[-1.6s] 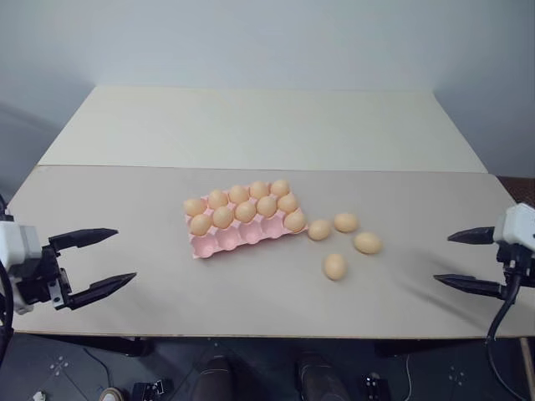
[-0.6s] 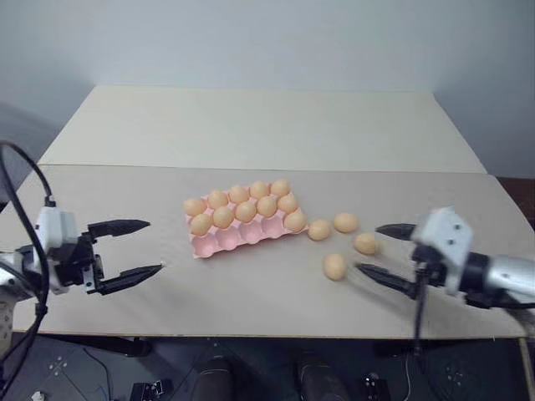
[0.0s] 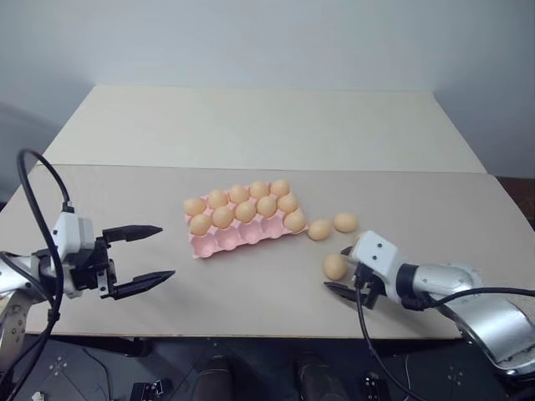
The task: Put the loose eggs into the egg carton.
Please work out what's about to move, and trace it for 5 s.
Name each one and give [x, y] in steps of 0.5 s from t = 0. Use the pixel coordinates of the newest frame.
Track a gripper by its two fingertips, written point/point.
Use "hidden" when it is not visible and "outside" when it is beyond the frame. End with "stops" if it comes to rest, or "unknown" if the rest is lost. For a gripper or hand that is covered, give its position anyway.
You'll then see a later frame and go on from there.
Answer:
light brown egg: [335, 267] [334, 262] [333, 258] [257, 226] [203, 231] [195, 241] [199, 246] stops
left gripper: [163, 229]/[176, 272] [169, 236]/[177, 281] [176, 242]/[178, 291] [140, 246]/[148, 290] [126, 252]/[136, 294] [128, 250]/[139, 292] [146, 243]/[155, 287] [189, 236]/[191, 285] [194, 231]/[195, 279] [208, 228]/[207, 277] [217, 227]/[217, 275]
right gripper: [340, 252]/[324, 283] [340, 249]/[323, 276] [339, 246]/[322, 268] [263, 216]/[247, 241] [209, 219]/[195, 245] [197, 218]/[187, 252] [242, 212]/[230, 251] [351, 214]/[334, 250] [381, 229]/[360, 262] [379, 229]/[359, 257] [374, 229]/[356, 250]

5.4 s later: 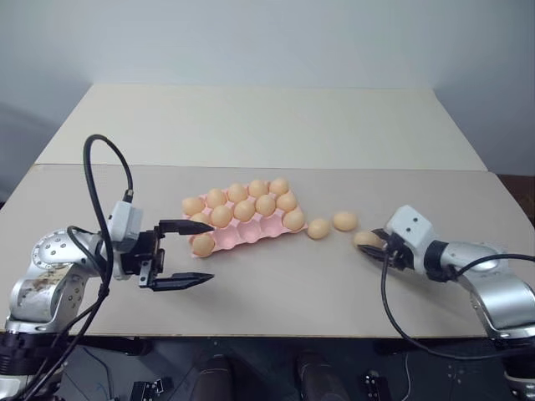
light brown egg: [367, 241] [309, 201] [232, 228] [224, 232] stops
light brown egg: [344, 221] [344, 221] [341, 221] [341, 221] hidden [346, 221] [346, 221] [345, 221] [346, 221] [347, 216] [332, 202]
left gripper: [214, 229]/[215, 276] [165, 223]/[171, 268] [158, 225]/[165, 271] [153, 227]/[163, 272] [161, 221]/[170, 267] [179, 215]/[187, 261] [187, 215]/[193, 261] [199, 215]/[202, 261] [201, 220]/[205, 266] [196, 223]/[201, 268] [173, 220]/[181, 263]
right gripper: [370, 231]/[357, 246] [313, 190]/[298, 210] [234, 216]/[224, 239] [231, 211]/[220, 240] [281, 198]/[266, 235] [384, 215]/[363, 248] [397, 222]/[376, 255] [373, 203]/[353, 232] [351, 205]/[336, 231] [351, 206]/[338, 225] [337, 192]/[322, 212]

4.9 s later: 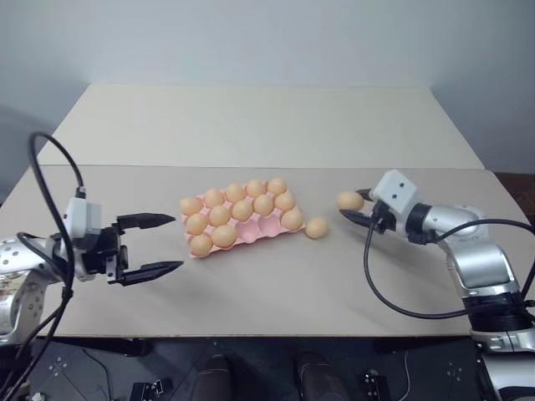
light brown egg: [350, 201] [261, 206] [247, 226] stops
light brown egg: [317, 228] [317, 228] hidden [318, 229] [317, 228] [317, 228] [318, 228] [319, 227] [327, 214] [289, 215] [272, 222]
left gripper: [176, 219]/[184, 262] [160, 224]/[171, 266] [159, 226]/[171, 267] [167, 223]/[178, 266] [199, 225]/[204, 271] stops
right gripper: [355, 191]/[339, 211] [266, 195]/[252, 217] [249, 206]/[237, 237] [295, 202]/[279, 237] [375, 223]/[359, 258] [374, 221]/[356, 255] [337, 212]/[320, 242] [320, 214]/[308, 236] [327, 202]/[316, 224] [285, 201]/[280, 227] [266, 200]/[264, 236]

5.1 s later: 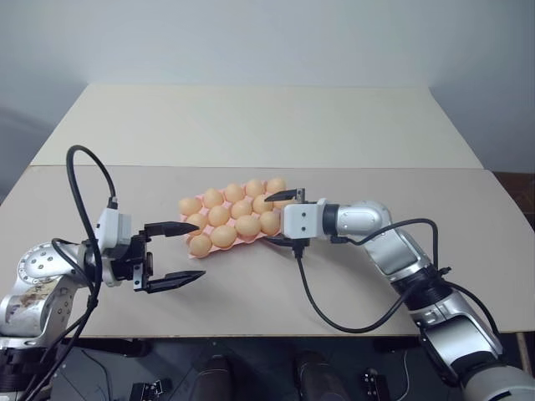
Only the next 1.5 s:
left gripper: [199, 228]/[206, 272] [171, 232]/[179, 275] [153, 235]/[163, 278] [149, 239]/[161, 283]
right gripper: [264, 200]/[262, 238] [335, 213]/[327, 252] [380, 223]/[369, 261] [383, 220]/[369, 257]

